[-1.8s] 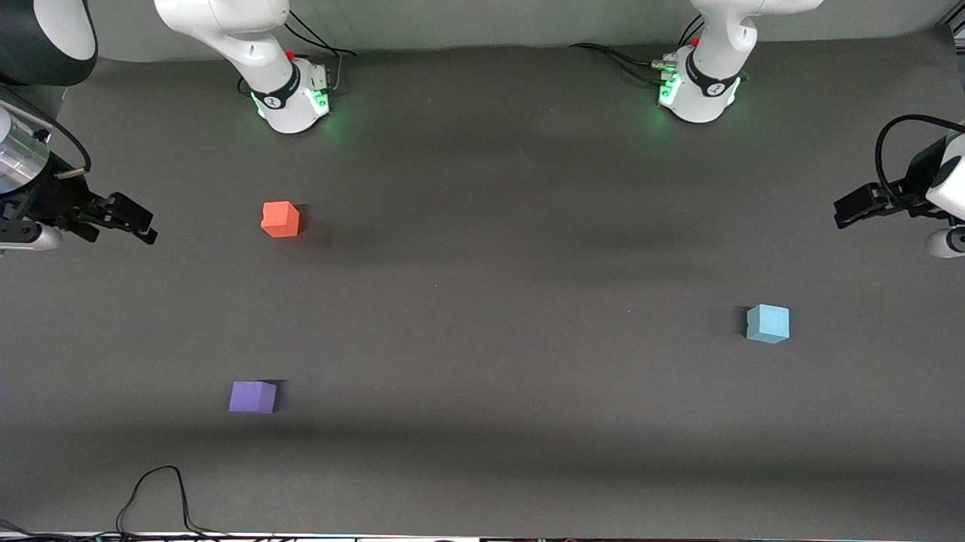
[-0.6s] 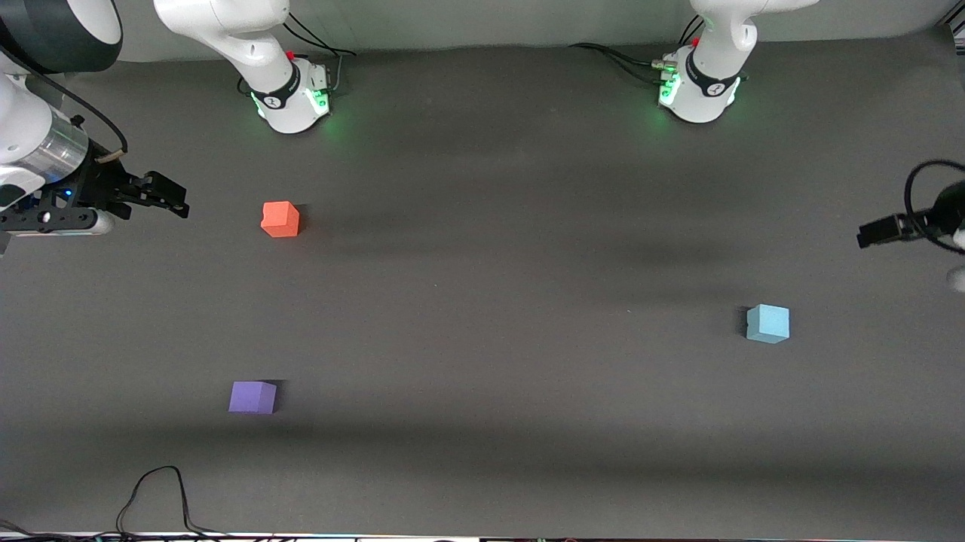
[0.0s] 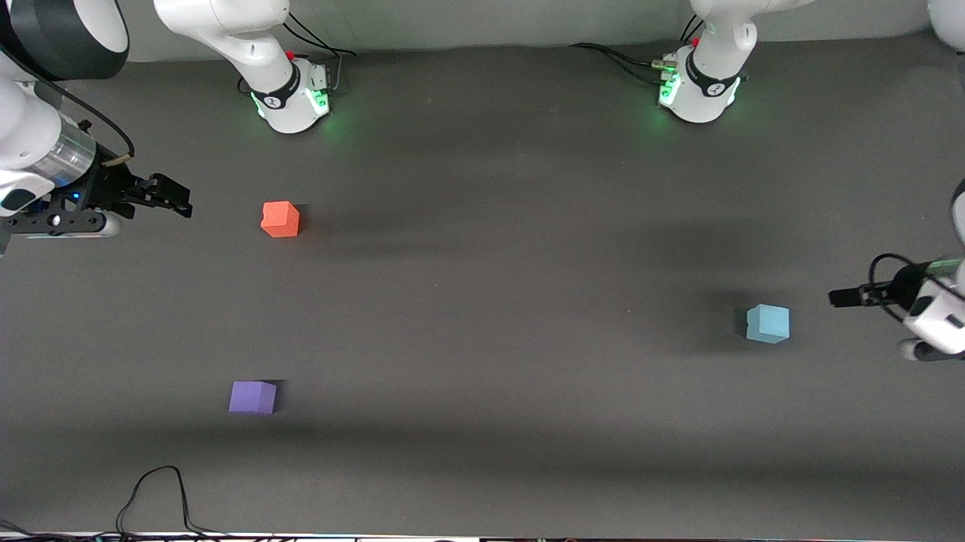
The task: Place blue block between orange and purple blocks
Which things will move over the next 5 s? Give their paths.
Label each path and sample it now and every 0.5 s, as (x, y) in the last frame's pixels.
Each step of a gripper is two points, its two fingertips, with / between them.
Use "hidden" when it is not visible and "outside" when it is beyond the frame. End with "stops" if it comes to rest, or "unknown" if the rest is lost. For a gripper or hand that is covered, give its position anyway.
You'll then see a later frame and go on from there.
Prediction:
light blue block: (767, 324) (767, 324) (767, 324) (777, 316) (821, 273) (851, 198) (612, 240) (506, 284) (488, 296) stops
robot's left gripper: (834, 299)/(886, 292) (776, 319)/(820, 316) (747, 323)/(787, 321) (757, 324)/(781, 323) (817, 265)/(848, 263) (843, 188)/(881, 187) (598, 231)/(630, 223) (482, 283)/(507, 276) (476, 294)/(498, 288) (463, 303)/(501, 291) (567, 340)/(611, 316)
robot's right gripper: (136, 214)/(188, 213) (150, 221)/(202, 218) (133, 222)/(185, 222) (113, 221)/(166, 222) (100, 222)/(153, 223) (88, 228)/(144, 229) (94, 227)/(149, 228) (117, 226)/(171, 226) (135, 218)/(187, 217) (138, 218)/(189, 217) (226, 241)/(277, 229)

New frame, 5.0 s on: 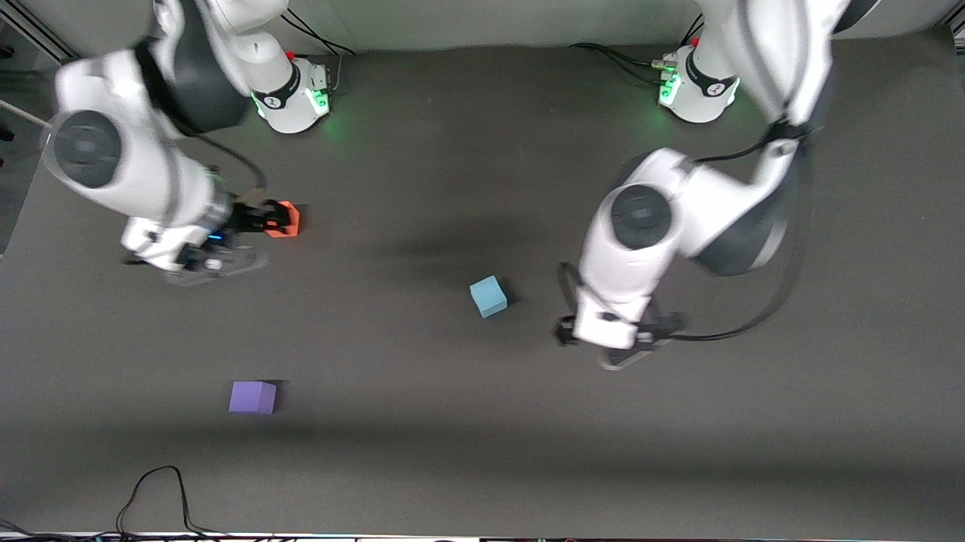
light blue block: (487, 297) (487, 297) (487, 297) (487, 297) (484, 296) (442, 296) (314, 297) (266, 293) stops
robot's left gripper: (577, 340)/(622, 316) (745, 306)/(802, 287) (825, 249)/(890, 238) (841, 237)/(908, 232) (825, 240)/(890, 237) (825, 230)/(890, 227) (832, 227)/(898, 223) (829, 224)/(894, 220) (838, 221)/(903, 220) (843, 221)/(906, 219) (820, 217)/(881, 215)
robot's right gripper: (236, 243)/(287, 230) (365, 303)/(411, 280) (455, 311)/(495, 290) (474, 314)/(510, 295) (472, 308)/(502, 293) (437, 305)/(461, 297) (294, 303)/(318, 301) (247, 292)/(269, 291) (259, 297)/(280, 297) (255, 298)/(282, 297) (235, 307)/(272, 308)

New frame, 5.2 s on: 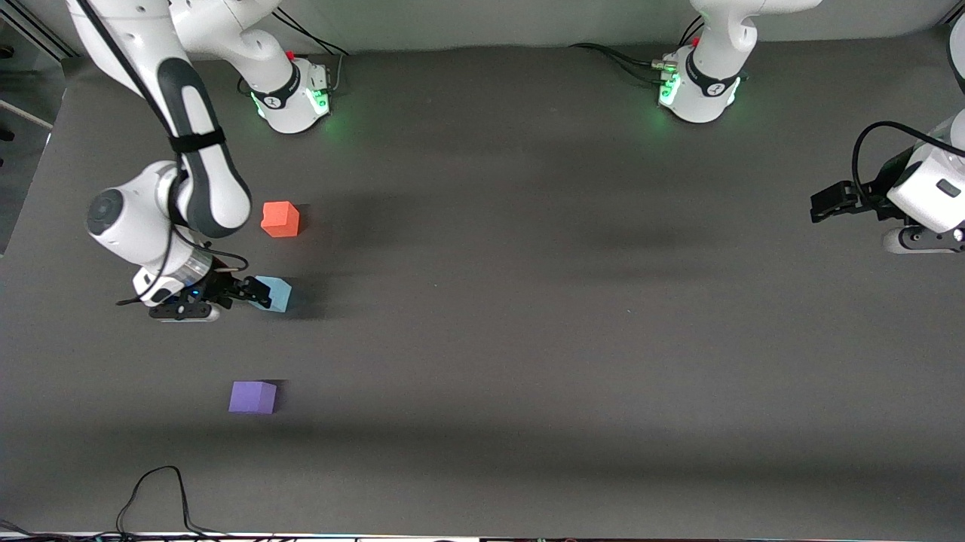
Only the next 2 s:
robot's left gripper: (816, 217)/(877, 215) (816, 219)/(878, 217) (824, 220)/(887, 216) (834, 216)/(898, 213) (833, 218)/(896, 214)
robot's right gripper: (231, 304)/(267, 304) (176, 289)/(217, 280) (135, 242)/(185, 236) (84, 184)/(141, 180) (71, 184)/(126, 183)

